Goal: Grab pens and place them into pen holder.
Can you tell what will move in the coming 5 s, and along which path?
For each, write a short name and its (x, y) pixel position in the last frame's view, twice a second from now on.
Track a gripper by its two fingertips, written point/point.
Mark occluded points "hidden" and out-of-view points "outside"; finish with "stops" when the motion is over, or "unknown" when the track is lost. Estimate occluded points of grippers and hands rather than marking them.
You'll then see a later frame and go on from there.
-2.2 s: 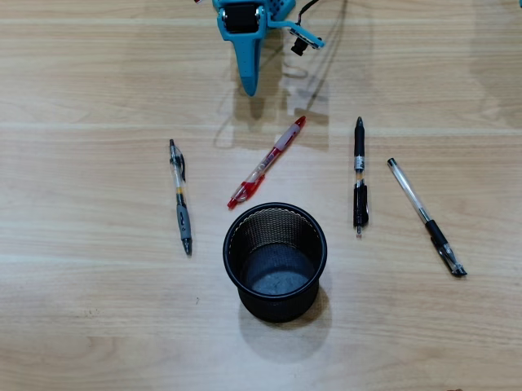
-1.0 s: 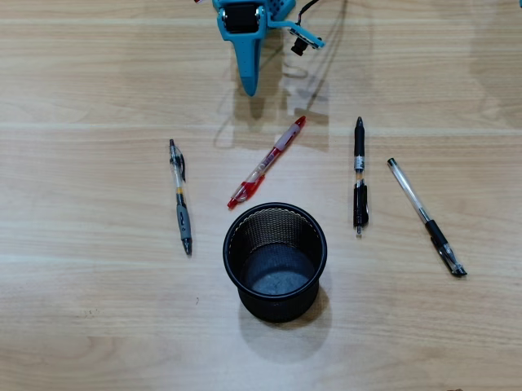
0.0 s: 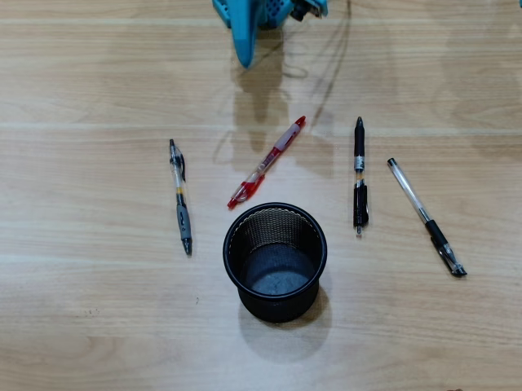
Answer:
blue robot gripper: (245, 68)/(248, 65) (235, 59)/(239, 58) (224, 49)/(230, 51) (215, 48)/(222, 51) (203, 74)/(210, 76) (184, 116)/(194, 118) (173, 143)/(185, 143) (162, 170)/(176, 168) (158, 181)/(185, 174) (154, 192)/(195, 181) (168, 193)/(197, 184)

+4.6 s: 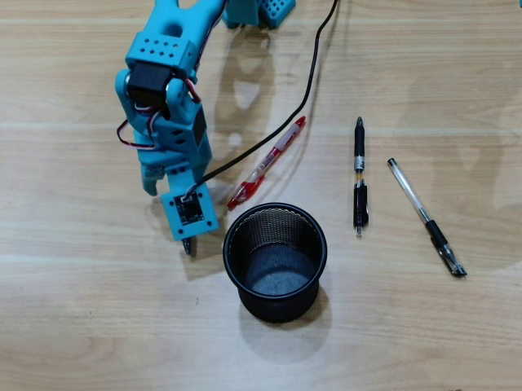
gray grip pen: (181, 197) (188, 193) (184, 180) (144, 121) (204, 120) (259, 187) (285, 244) (271, 250) (262, 238) (252, 259) (258, 246)
blue robot gripper: (153, 195)/(197, 182) (172, 192)/(197, 185) (178, 181)/(190, 178) (137, 119)/(153, 117) (188, 127)/(211, 125) (246, 198)/(268, 196) (268, 248)/(302, 243) (260, 238)/(299, 232) (276, 189)/(293, 189) (270, 134)/(287, 136) (265, 134)/(284, 137)

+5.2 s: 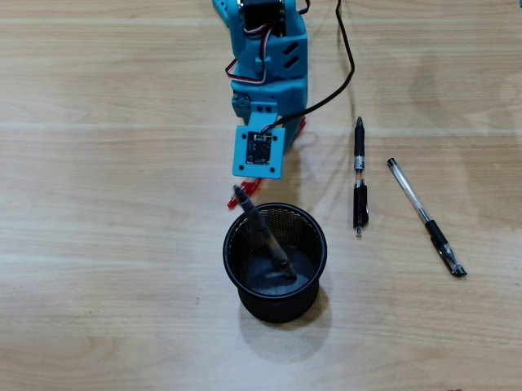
gray grip pen: (265, 231) (250, 260) (262, 239) (254, 255) (260, 242) (254, 252) (255, 251) (256, 247) (258, 244) (260, 245) (262, 252)
red pen: (266, 162) (266, 162) (266, 162) (266, 161) (268, 152) (265, 119) (285, 117) (314, 181) (298, 228) (272, 248) (254, 265)
blue robot gripper: (263, 148)/(284, 152) (250, 153)/(281, 164) (248, 155)/(282, 162) (256, 156)/(281, 162) (263, 148)/(276, 152) (261, 116)/(277, 119) (280, 119)/(300, 120) (306, 192)/(327, 190) (288, 240)/(310, 237) (260, 250)/(291, 247) (261, 239)/(303, 233)

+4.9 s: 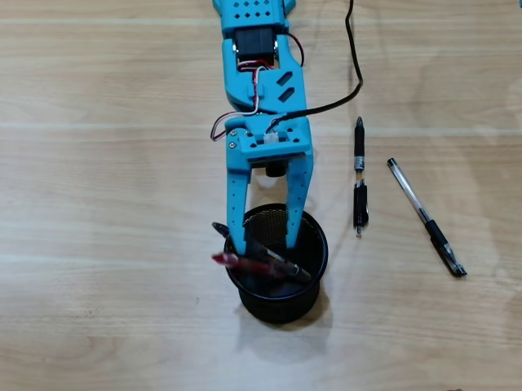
black click pen: (360, 176) (360, 176) (360, 176) (360, 176) (360, 176) (360, 176) (360, 175) (359, 165) (356, 141) (352, 117) (378, 104)
blue robot gripper: (241, 254)/(290, 248) (344, 178)/(356, 177) (360, 133)/(367, 130) (358, 147)/(371, 143) (363, 157)/(379, 153) (341, 169)/(379, 158) (349, 180)/(378, 170) (352, 178)/(375, 168) (350, 155)/(371, 146) (348, 132)/(366, 125) (373, 115)/(388, 111)

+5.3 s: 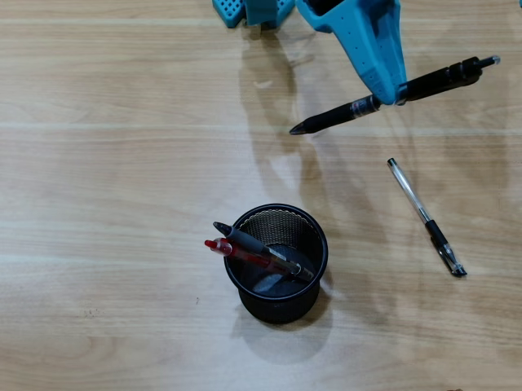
black click pen: (394, 95) (360, 147) (292, 233) (265, 232) (254, 276) (252, 271) stops
blue robot gripper: (388, 104)/(400, 103) (343, 160)/(361, 157) (276, 246)/(302, 237) (254, 245)/(277, 242) (239, 244)/(281, 239) (305, 236)/(322, 235) (364, 172)/(373, 171) (421, 141)/(429, 139) (436, 167)/(444, 164) (427, 197)/(435, 194) (410, 217)/(430, 203)

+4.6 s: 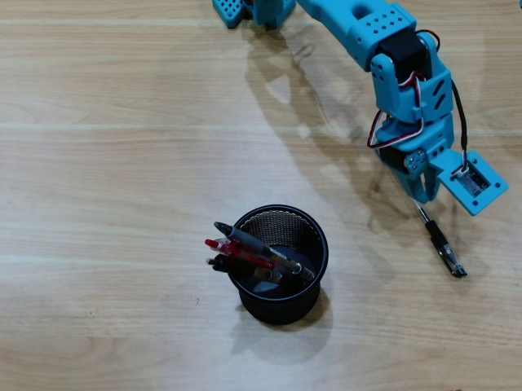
clear capped pen: (427, 218) (427, 218) (427, 218) (432, 216) (420, 197) (397, 135) (382, 141) (349, 145) (315, 162) (293, 190) (309, 239)
blue robot gripper: (424, 203)/(432, 200) (406, 220)/(430, 204) (411, 224)/(432, 209) (420, 217)/(433, 209) (407, 198)/(420, 191) (383, 135)/(397, 129) (365, 142)/(380, 135) (327, 157)/(347, 153) (296, 179)/(318, 176) (279, 207)/(301, 203) (297, 243)/(318, 237)

